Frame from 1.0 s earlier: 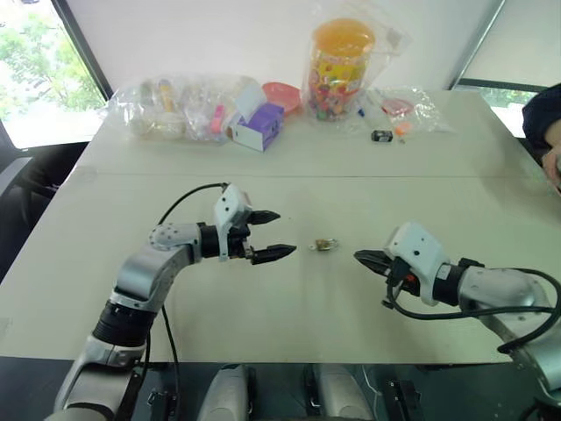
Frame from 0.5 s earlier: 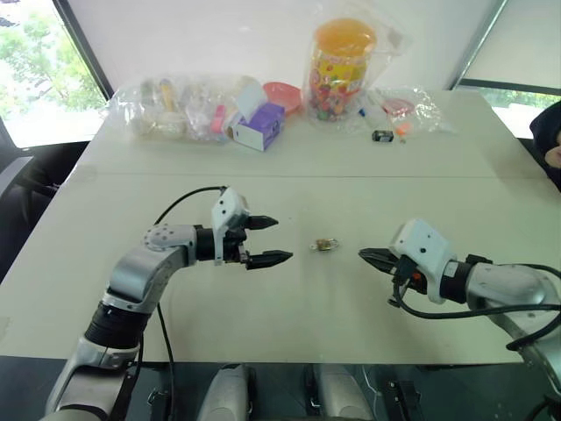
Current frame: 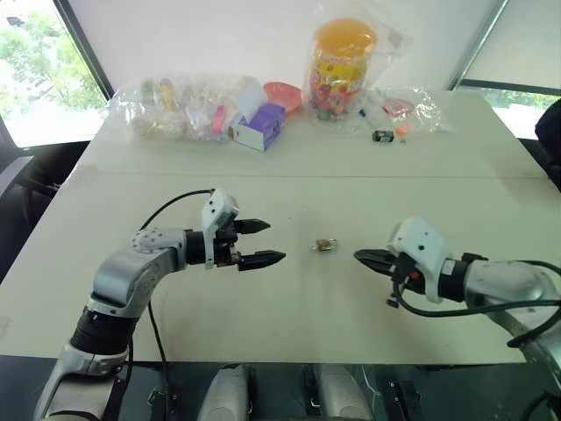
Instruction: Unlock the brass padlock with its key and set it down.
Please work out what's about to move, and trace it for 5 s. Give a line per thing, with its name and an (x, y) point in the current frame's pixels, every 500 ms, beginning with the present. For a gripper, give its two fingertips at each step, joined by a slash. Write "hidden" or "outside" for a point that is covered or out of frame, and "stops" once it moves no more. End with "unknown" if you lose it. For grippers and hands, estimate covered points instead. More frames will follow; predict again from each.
brass padlock: (326, 245) (326, 245) (326, 245) (325, 244) (319, 240) (313, 237) (308, 236) (305, 233) (303, 229) (305, 227) (308, 227)
small metal key: (313, 247) (313, 247) (313, 247) (312, 246) (304, 242) (297, 238) (292, 237) (289, 234) (287, 230) (286, 229) hidden
left gripper: (271, 225)/(286, 254) (266, 224)/(282, 255) (266, 224)/(283, 255) (268, 222)/(284, 253) (275, 224)/(289, 255) (281, 226)/(294, 257) (287, 229)/(294, 248) (286, 224)/(294, 241) (285, 219)/(293, 234) (288, 219)/(297, 231) (296, 219)/(304, 229)
right gripper: (356, 252)/(353, 254) (340, 232)/(327, 264) (327, 232)/(318, 263) (318, 231)/(313, 255) (311, 229)/(309, 250) (304, 227)/(304, 244) (298, 228)/(299, 243) (295, 224)/(296, 240) (293, 221)/(293, 237) (295, 218)/(295, 236) (297, 218)/(299, 235)

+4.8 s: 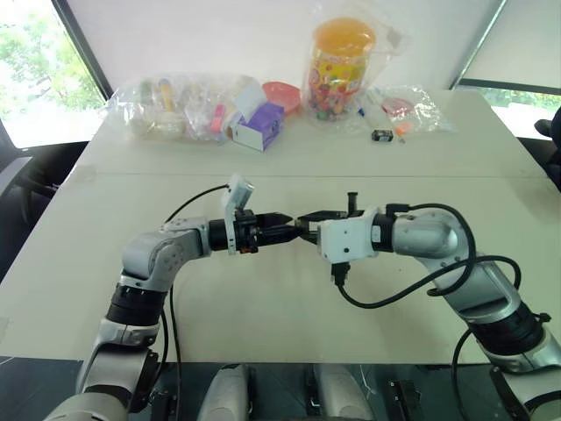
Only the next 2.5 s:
left gripper: (293, 218)/(302, 230) (300, 221)/(306, 227) (293, 224)/(301, 231) (291, 224)/(299, 231) (295, 222)/(302, 229) (305, 225)/(313, 232)
right gripper: (297, 218)/(299, 235) (298, 218)/(299, 234) (300, 202)/(299, 253) (301, 211)/(300, 223) (320, 235)/(318, 239) (337, 252)/(337, 255)

